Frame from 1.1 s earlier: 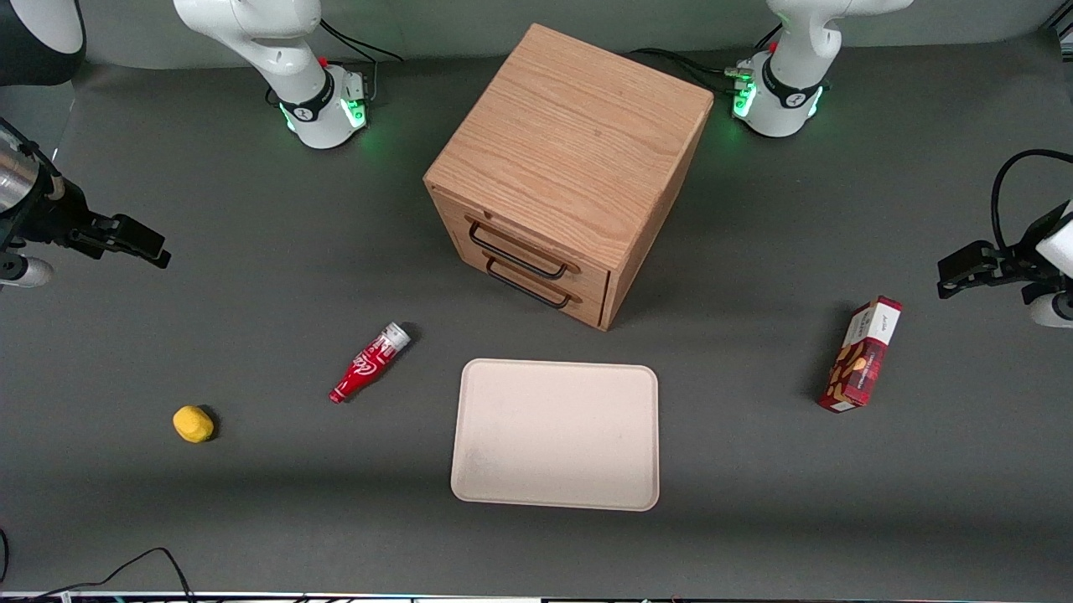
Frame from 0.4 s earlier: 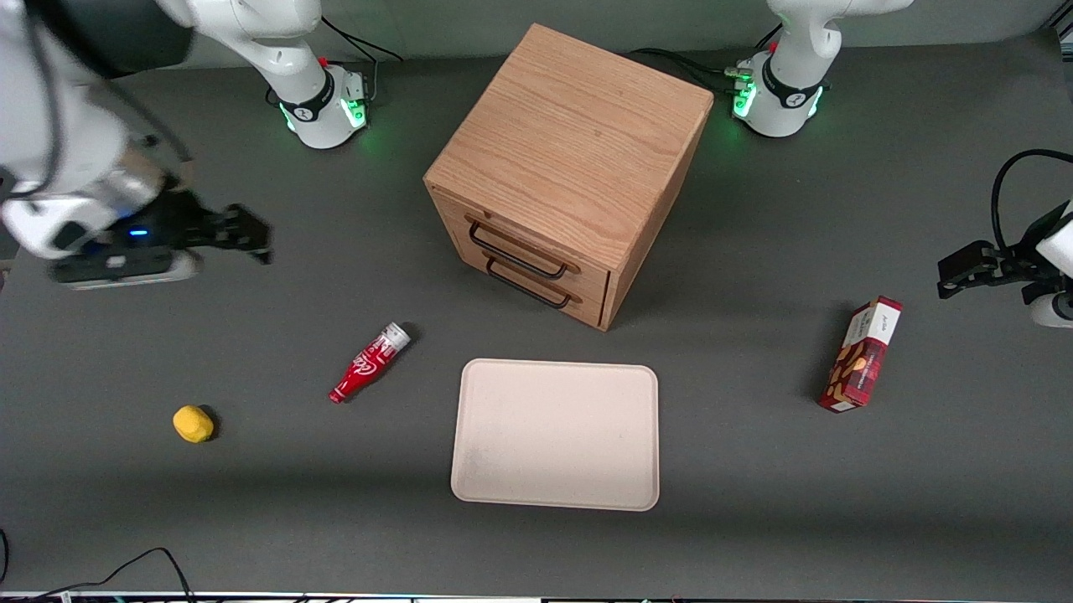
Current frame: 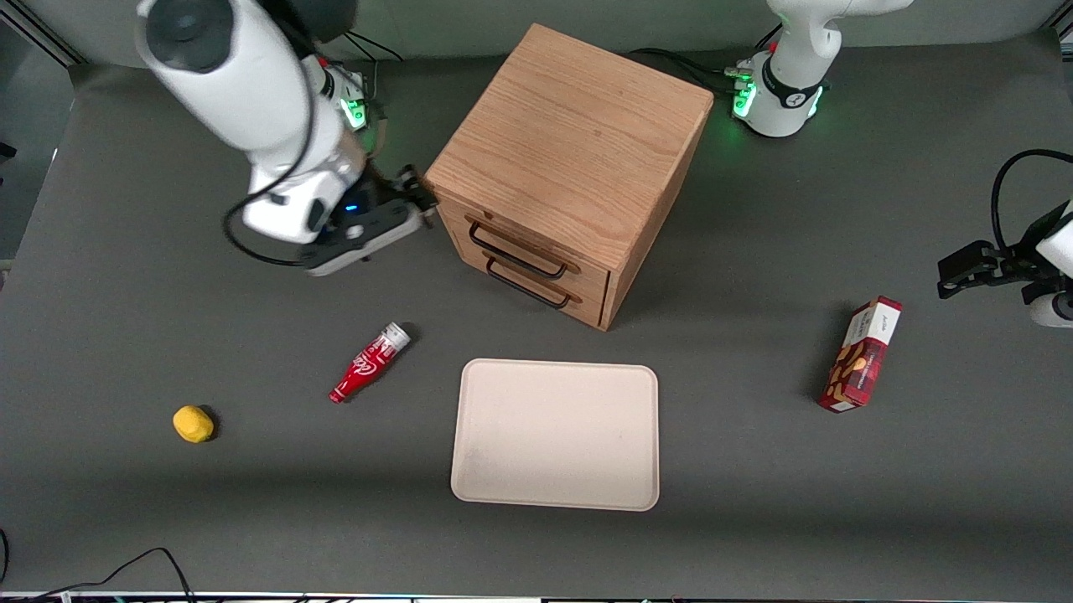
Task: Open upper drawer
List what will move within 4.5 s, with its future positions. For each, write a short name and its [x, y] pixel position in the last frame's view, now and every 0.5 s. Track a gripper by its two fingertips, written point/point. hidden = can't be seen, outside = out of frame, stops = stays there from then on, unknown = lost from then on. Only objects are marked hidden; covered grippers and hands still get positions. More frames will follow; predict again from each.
wooden upper drawer: [552, 189] [552, 189] [552, 189] [551, 190] [543, 205] [507, 266] [496, 286] [485, 306] stops
gripper: [373, 254]/[431, 223] [441, 271]/[483, 226] [483, 286]/[517, 241] [485, 299]/[516, 255] [469, 323]/[499, 279] [416, 387]/[452, 343] [380, 417]/[421, 376] [377, 421]/[419, 380] [360, 416]/[400, 370] [204, 400]/[262, 358]

